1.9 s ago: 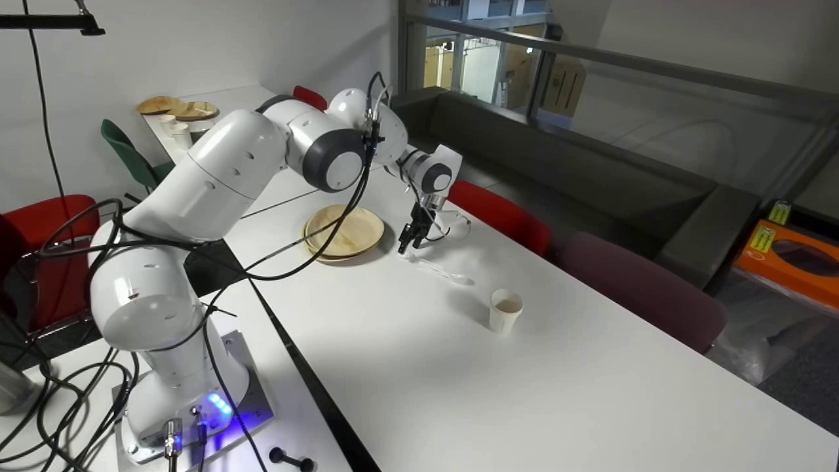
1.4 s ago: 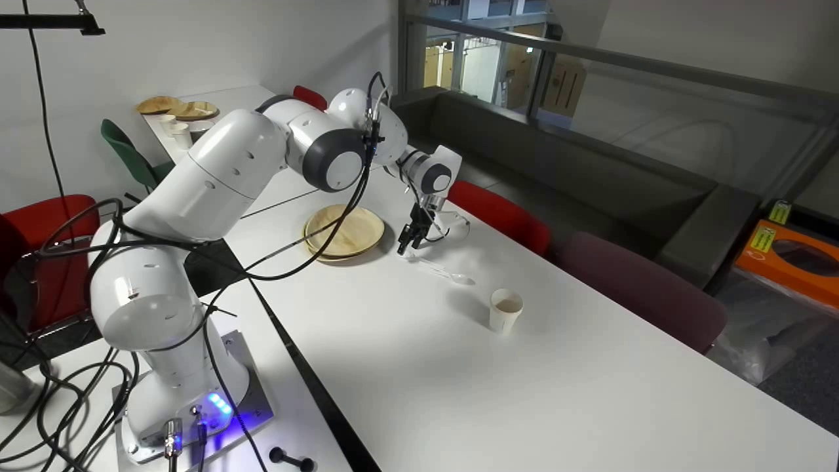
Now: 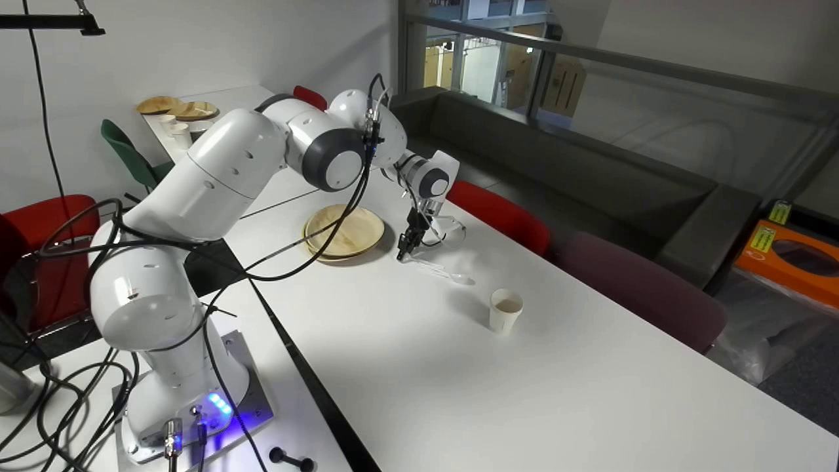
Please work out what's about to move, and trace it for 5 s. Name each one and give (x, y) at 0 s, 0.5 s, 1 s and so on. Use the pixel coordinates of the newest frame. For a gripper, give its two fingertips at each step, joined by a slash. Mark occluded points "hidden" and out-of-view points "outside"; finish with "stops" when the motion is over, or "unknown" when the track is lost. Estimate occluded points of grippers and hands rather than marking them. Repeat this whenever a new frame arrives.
white plastic spoon: (425, 260) (426, 257) (427, 254) (454, 226) (481, 197) (507, 168) (518, 132) (513, 119) (505, 110) (497, 100) (493, 103)
gripper: (405, 259)/(400, 261) (402, 260)/(401, 261) (407, 257)/(406, 257) (433, 238)/(432, 239) (463, 221)/(462, 221) (497, 190)/(495, 192) (515, 157)/(514, 159) (505, 128)/(504, 130) (510, 106)/(508, 108) stops

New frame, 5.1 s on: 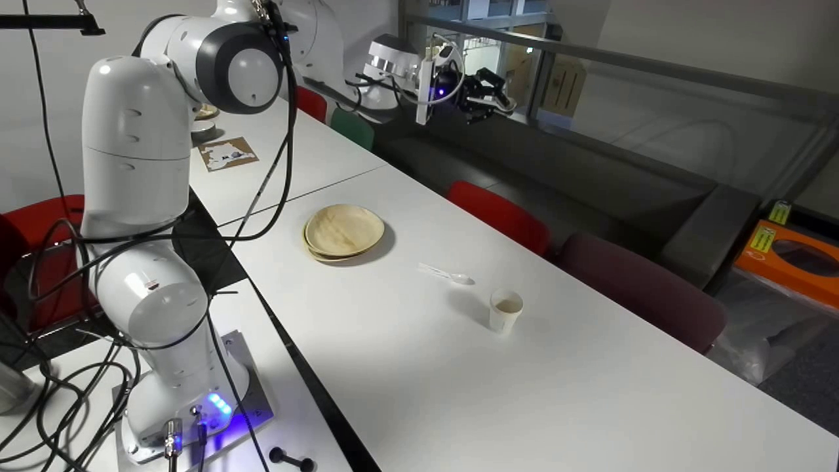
white plastic spoon: (492, 104) (486, 119) (480, 135) (475, 188) (475, 215) (471, 236) (466, 246) (454, 236) (449, 230) stops
gripper: (513, 109)/(513, 112) (512, 114)/(512, 117) (501, 138)/(500, 140) (495, 191)/(494, 192) (495, 218)/(494, 218) (491, 237)/(490, 236) (485, 249)/(484, 247) (469, 233)/(468, 231) (462, 226)/(461, 225) stops

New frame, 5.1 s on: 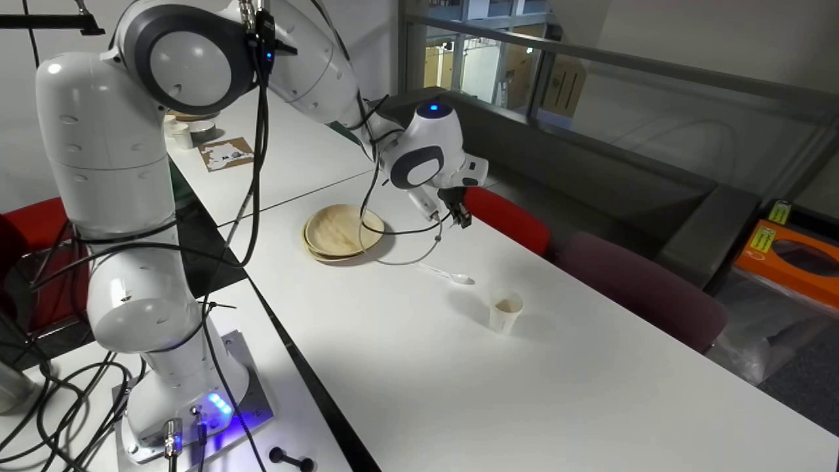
white plastic spoon: (447, 227) (456, 237) (463, 241) (474, 246) (471, 253) (463, 258) (461, 259) (455, 262) (449, 264) (442, 267) (435, 270)
gripper: (460, 225)/(459, 223) (471, 233)/(471, 231) (483, 245)/(483, 243) (500, 251)/(501, 249) (484, 267)/(485, 266) (484, 268)/(485, 267) (483, 268)/(484, 267) (471, 271)/(472, 270) (463, 274)/(464, 273) (462, 277)/(463, 276) (453, 281)/(454, 281)

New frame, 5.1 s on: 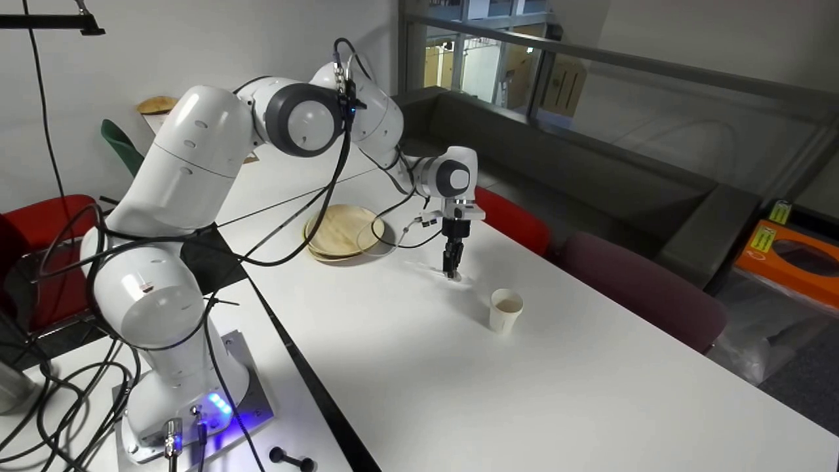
white plastic spoon: (434, 270) (430, 285) (429, 292) stops
gripper: (452, 282)/(453, 281) (451, 283)/(453, 281) (451, 282)/(456, 276) (464, 276)/(469, 263) (464, 275)/(469, 257) (463, 274)/(468, 256) (457, 274)/(460, 254) (441, 280)/(443, 257) (414, 294)/(418, 271) (411, 302)/(419, 279) (427, 302)/(434, 279)

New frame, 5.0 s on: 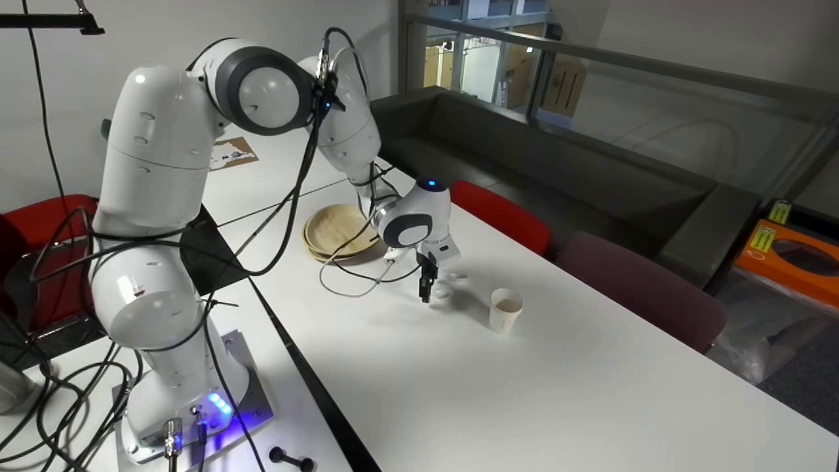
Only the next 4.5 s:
gripper: (427, 302)/(434, 279) (428, 305)/(434, 284) (429, 303)/(434, 285) (432, 300)/(435, 286) (433, 297)/(435, 290) (434, 295)/(435, 290) (437, 289)/(438, 283) (440, 281)/(443, 270) (436, 283)/(439, 271) (431, 290)/(435, 278)

